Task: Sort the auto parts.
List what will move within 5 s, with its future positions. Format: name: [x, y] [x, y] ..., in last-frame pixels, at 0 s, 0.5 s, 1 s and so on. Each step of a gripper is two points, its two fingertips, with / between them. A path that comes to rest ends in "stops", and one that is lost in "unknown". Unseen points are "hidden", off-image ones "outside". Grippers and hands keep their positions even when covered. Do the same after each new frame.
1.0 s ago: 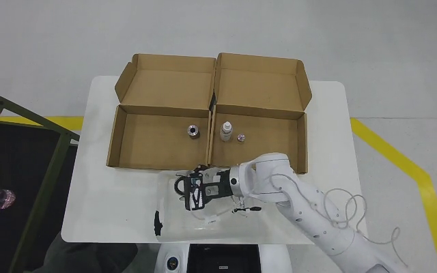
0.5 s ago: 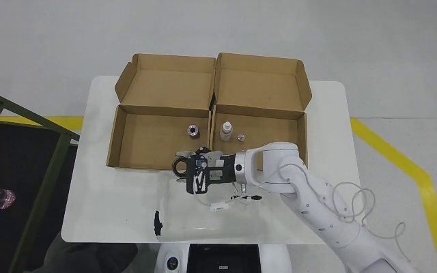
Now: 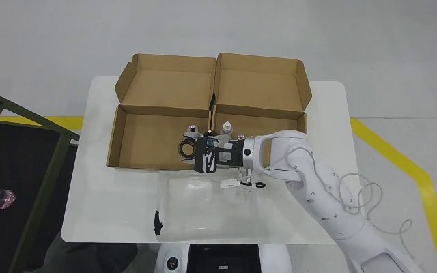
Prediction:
robot's right gripper: [183, 160]/[186, 137] [179, 153]/[182, 132] [177, 157]/[178, 137] [178, 157]/[180, 139] [181, 159]/[183, 141] [182, 160]/[184, 141] [175, 155]/[178, 133] [177, 151]/[181, 128] [204, 158]/[211, 133] [233, 163]/[249, 131] [265, 166]/[293, 132]

